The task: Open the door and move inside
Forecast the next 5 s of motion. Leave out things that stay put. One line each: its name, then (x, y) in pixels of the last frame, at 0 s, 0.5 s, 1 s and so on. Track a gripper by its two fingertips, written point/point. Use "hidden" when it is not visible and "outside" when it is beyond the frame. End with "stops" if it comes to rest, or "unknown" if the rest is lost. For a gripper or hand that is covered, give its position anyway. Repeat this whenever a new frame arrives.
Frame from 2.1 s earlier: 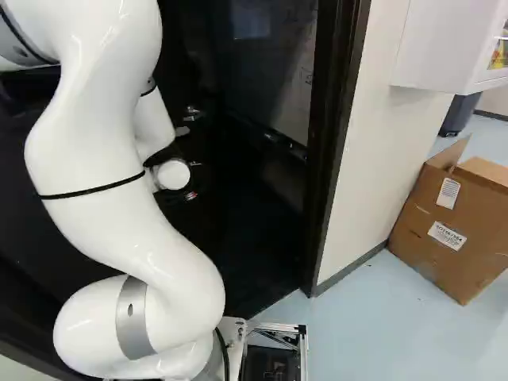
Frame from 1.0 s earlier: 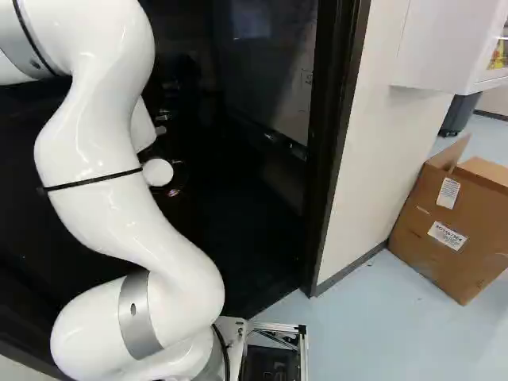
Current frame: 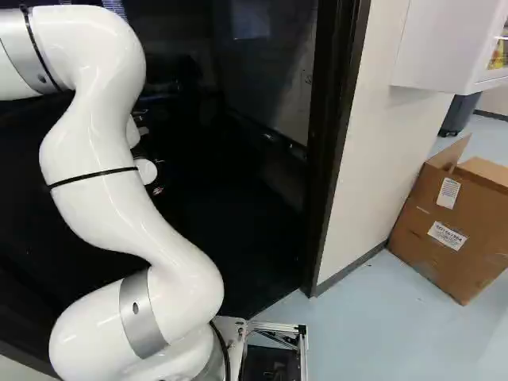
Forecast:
dark door with metal handle: (79, 158) (71, 159) (64, 160) (56, 162) (48, 163) (40, 165) (33, 166) (29, 167) stops
robot gripper: (144, 143)/(172, 145) (137, 144)/(164, 146) (131, 145)/(157, 148) (124, 147)/(150, 149) (119, 148)/(143, 150) (113, 150)/(137, 152) (109, 151)/(133, 153) (110, 151)/(134, 153) (116, 149)/(140, 151) (123, 147)/(148, 149) (131, 145)/(157, 147)

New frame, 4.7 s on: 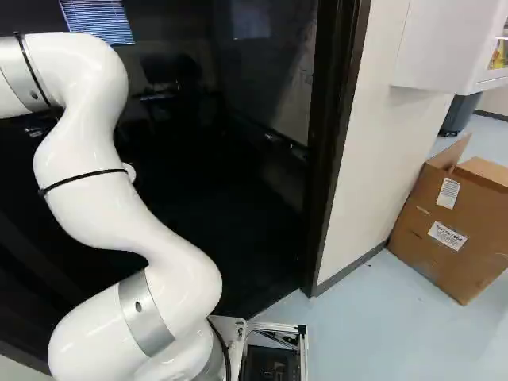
robot gripper: (126, 146)/(152, 148) (134, 144)/(161, 146) (142, 143)/(170, 145) (149, 142)/(179, 144) (157, 141)/(188, 143) (165, 140)/(197, 142) (174, 139)/(206, 142) (182, 138)/(215, 141) (190, 138)/(224, 142) (196, 140)/(231, 144) (202, 143)/(239, 148)

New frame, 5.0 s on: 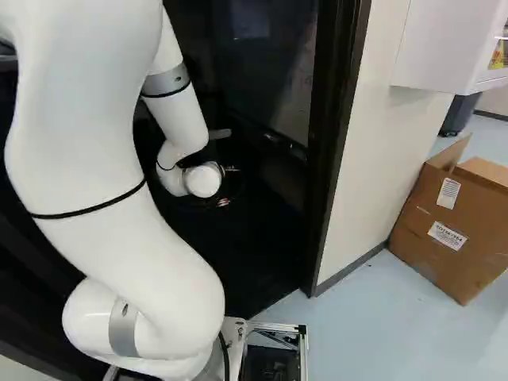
dark door with metal handle: (26, 167) (26, 167) (26, 168) (26, 170) (29, 172) (35, 172) (41, 173) (57, 176) (72, 178) (88, 183) (90, 188)
robot gripper: (202, 143)/(239, 148) (209, 147)/(247, 153) stops

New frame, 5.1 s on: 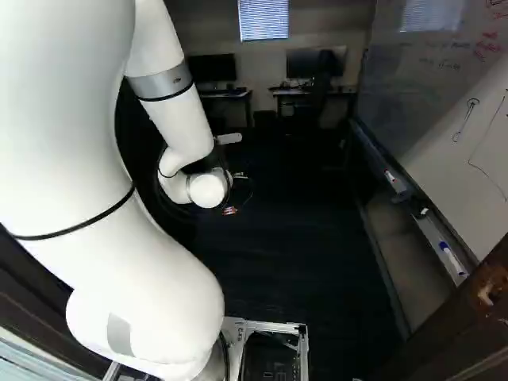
dark door with metal handle: (90, 189) (83, 197) (75, 207) (67, 218) (58, 230) (48, 243) (40, 257) (32, 273) (27, 289) (23, 304) (21, 317)

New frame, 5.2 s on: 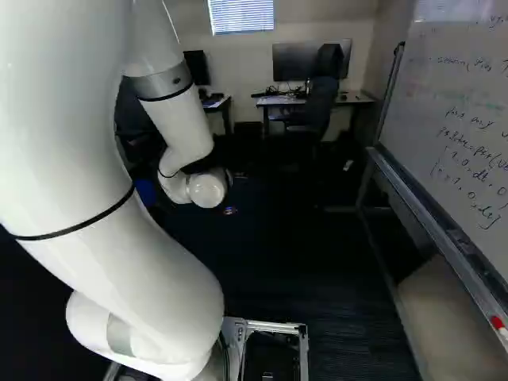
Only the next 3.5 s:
dark door with metal handle: (20, 321) (17, 333) stops
robot gripper: (210, 148)/(248, 154) (210, 148)/(248, 154) (210, 148)/(248, 155) (211, 150)/(249, 159) (214, 154)/(252, 167) (217, 160)/(256, 175) (219, 163)/(258, 180) (220, 164)/(259, 181)

